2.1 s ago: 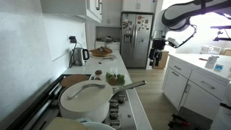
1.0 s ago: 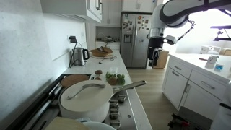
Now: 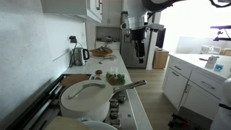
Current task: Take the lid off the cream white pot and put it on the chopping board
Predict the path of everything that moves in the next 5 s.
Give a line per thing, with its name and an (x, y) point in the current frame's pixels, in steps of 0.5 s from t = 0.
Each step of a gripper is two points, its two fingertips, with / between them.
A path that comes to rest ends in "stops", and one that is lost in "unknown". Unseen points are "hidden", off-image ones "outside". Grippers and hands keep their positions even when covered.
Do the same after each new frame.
gripper: (138, 57)/(141, 63) (121, 58)/(128, 63) (108, 60)/(116, 65) (98, 66)/(107, 70) (88, 73)/(99, 77) (85, 78)/(95, 83) (83, 83)/(92, 89) (83, 86)/(92, 94) (88, 83)/(96, 91) (91, 87)/(95, 91) (92, 88)/(94, 90)

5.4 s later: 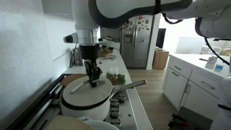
cream pot lid with metal handle: (87, 91) (84, 82) (81, 73) (81, 67) (82, 67) (82, 67) (82, 70) (82, 72) (80, 73) (79, 75) (80, 77)
gripper: (92, 84)/(94, 87) (89, 75)/(91, 77) (85, 68)/(85, 71) (85, 64)/(85, 65) (85, 64)/(85, 65) (86, 64)/(85, 66) (86, 67)/(86, 69) (86, 69)/(86, 71) (83, 70)/(83, 72) (83, 72)/(83, 74) (83, 74)/(83, 76)

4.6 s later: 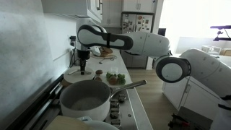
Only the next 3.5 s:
cream pot lid with metal handle: (79, 75) (80, 77) (80, 79) stops
gripper: (83, 72)/(83, 74) (83, 74)/(83, 76) (83, 73)/(82, 75) (81, 67)/(81, 73) (81, 61)/(80, 67) (87, 60)/(87, 65) (93, 57)/(93, 62) (93, 58)/(93, 63)

